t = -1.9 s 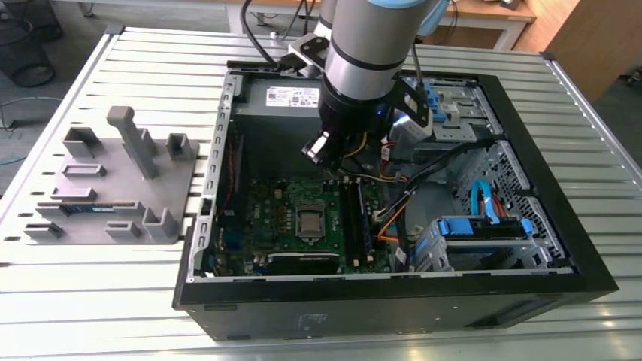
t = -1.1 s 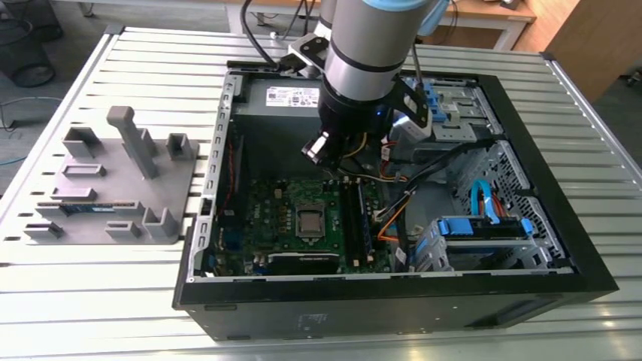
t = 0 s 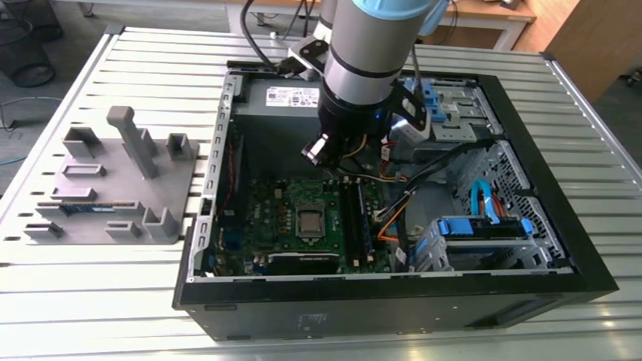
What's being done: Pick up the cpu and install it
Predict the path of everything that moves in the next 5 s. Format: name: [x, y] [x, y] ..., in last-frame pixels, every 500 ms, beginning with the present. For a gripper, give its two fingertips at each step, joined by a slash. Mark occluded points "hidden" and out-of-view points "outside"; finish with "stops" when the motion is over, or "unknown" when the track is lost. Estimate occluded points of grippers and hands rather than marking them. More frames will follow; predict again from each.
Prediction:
gripper: [335, 168]/[334, 169] [334, 170]/[334, 170] [334, 171]/[334, 171] [334, 172]/[334, 172] [334, 173]/[334, 173] [334, 174]/[334, 174] [334, 176]/[334, 176] [334, 179]/[334, 179] stops

